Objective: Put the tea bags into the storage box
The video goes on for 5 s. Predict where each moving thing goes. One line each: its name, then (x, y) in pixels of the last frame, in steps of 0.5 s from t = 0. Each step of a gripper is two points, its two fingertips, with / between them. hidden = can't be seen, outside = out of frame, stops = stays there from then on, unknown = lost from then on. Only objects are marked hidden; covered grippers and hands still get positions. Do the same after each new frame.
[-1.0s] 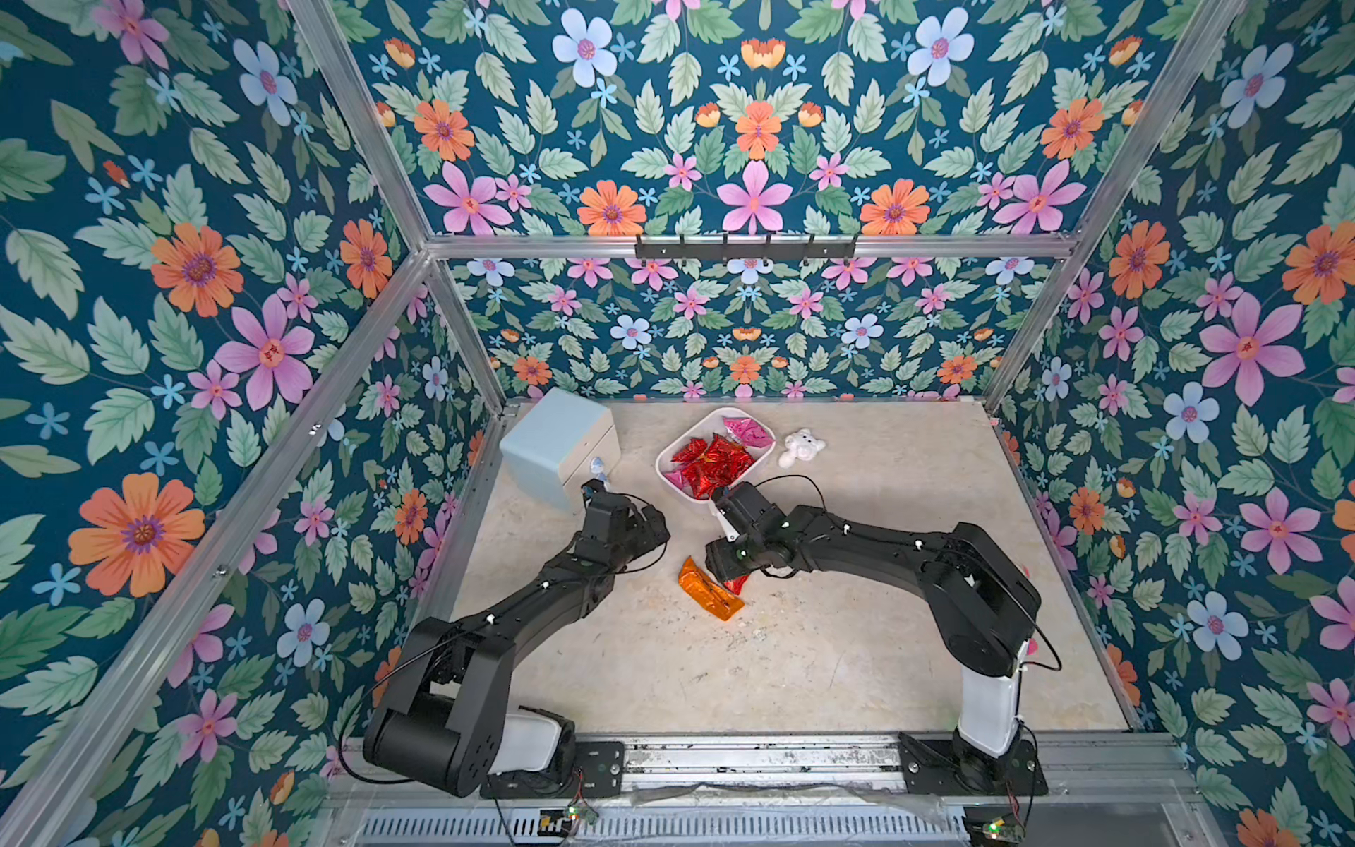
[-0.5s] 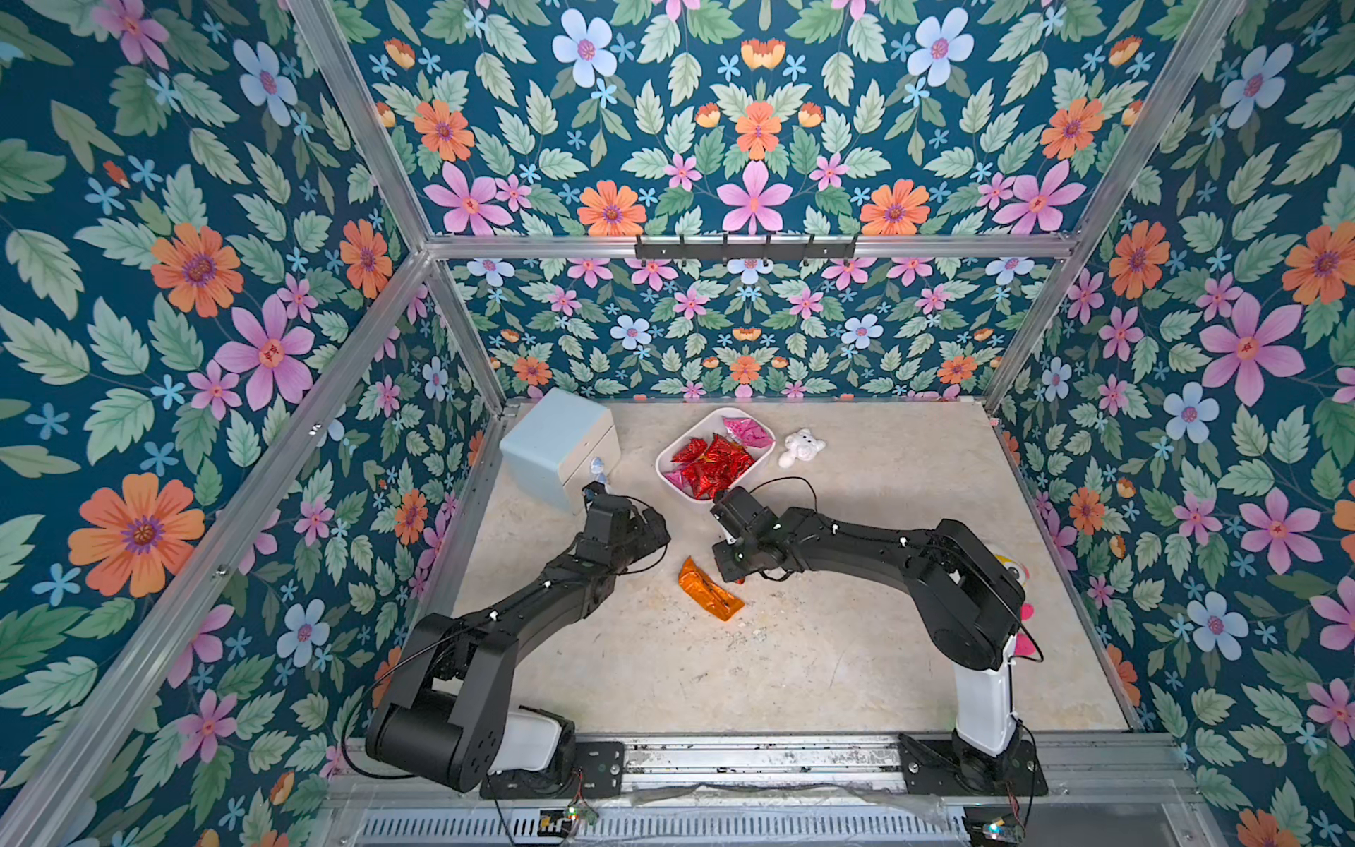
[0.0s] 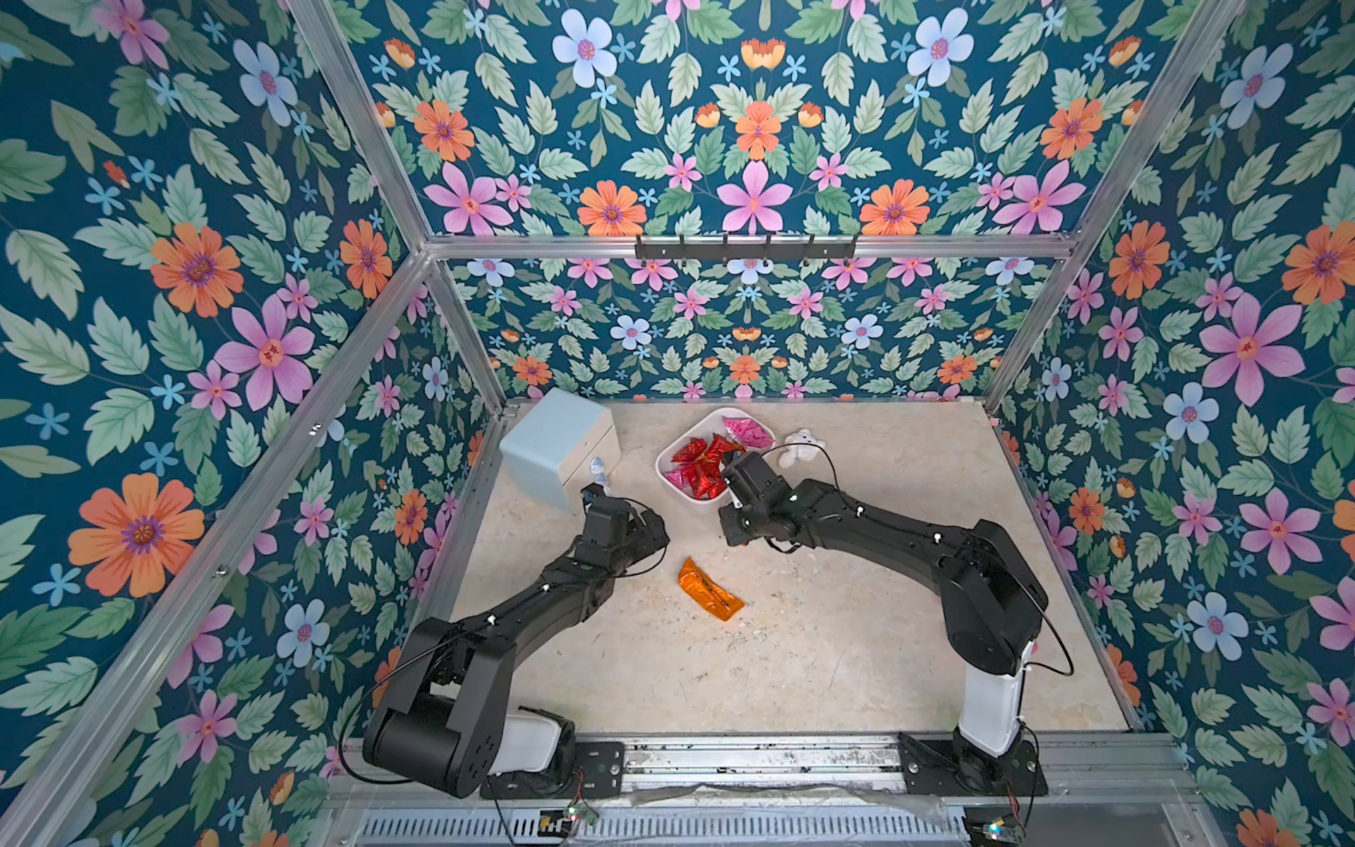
orange tea bag: (709, 589) (709, 589) (709, 589) (709, 589) (709, 589) (709, 589) (710, 579) (711, 553) (737, 469) (743, 432) (742, 429)
right gripper: (726, 536)/(735, 542) (724, 449)/(733, 459) (723, 440)/(732, 450) (716, 438)/(726, 453) (713, 468)/(725, 485) (703, 558)/(718, 576) (699, 571)/(712, 586) (704, 549)/(715, 564) (732, 466)/(741, 478) (737, 426)/(744, 437) (742, 417)/(749, 432)

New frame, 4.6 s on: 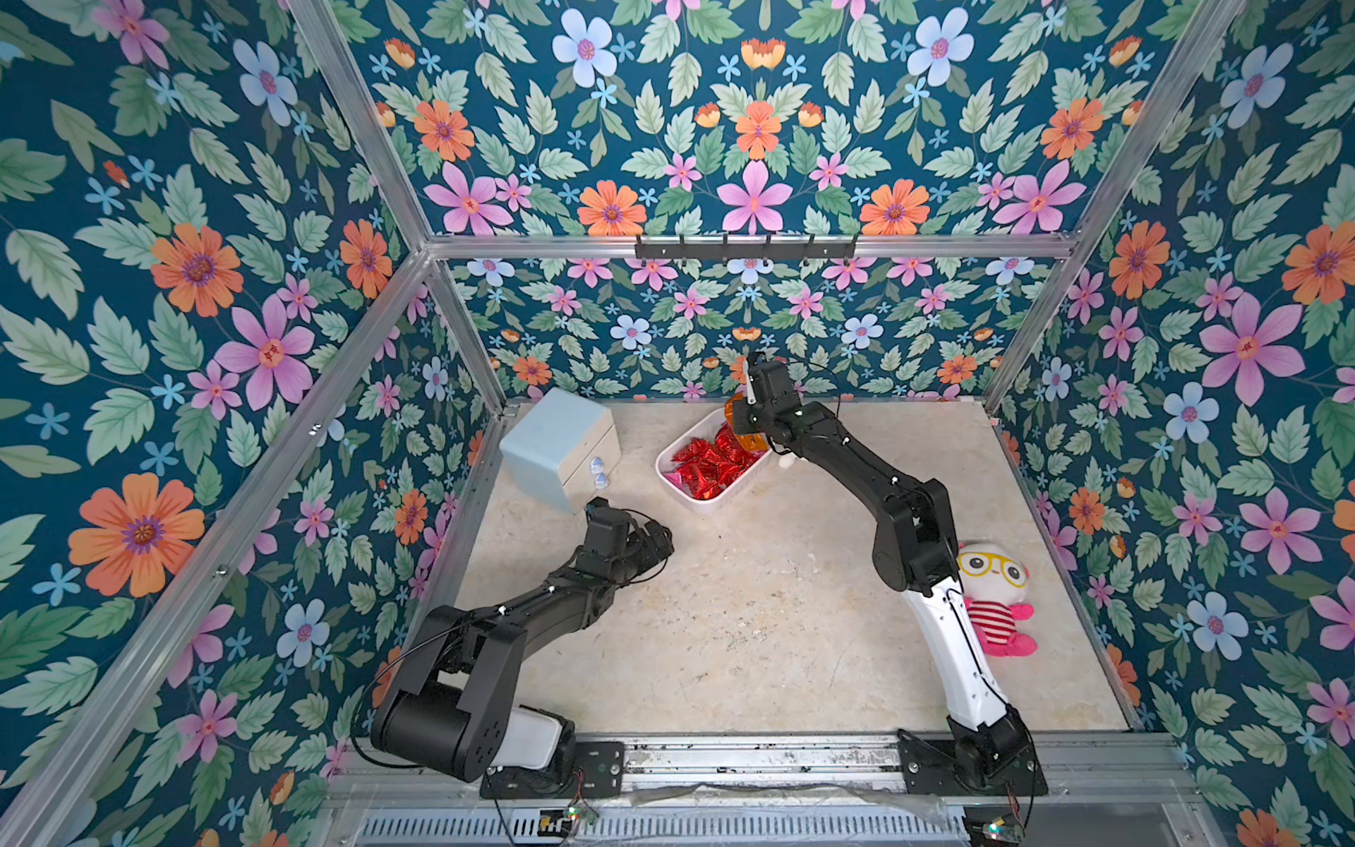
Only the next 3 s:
left gripper: (656, 527)/(671, 551) (647, 520)/(662, 543) (627, 517)/(646, 532) (591, 521)/(620, 517) (573, 516)/(603, 510) (566, 515)/(597, 510) (559, 515)/(591, 510)
right gripper: (737, 421)/(743, 432) (743, 416)/(751, 432) (785, 440)/(798, 453) (881, 500)/(903, 504) (925, 509)/(951, 522) (930, 509)/(957, 525) (936, 510)/(963, 527)

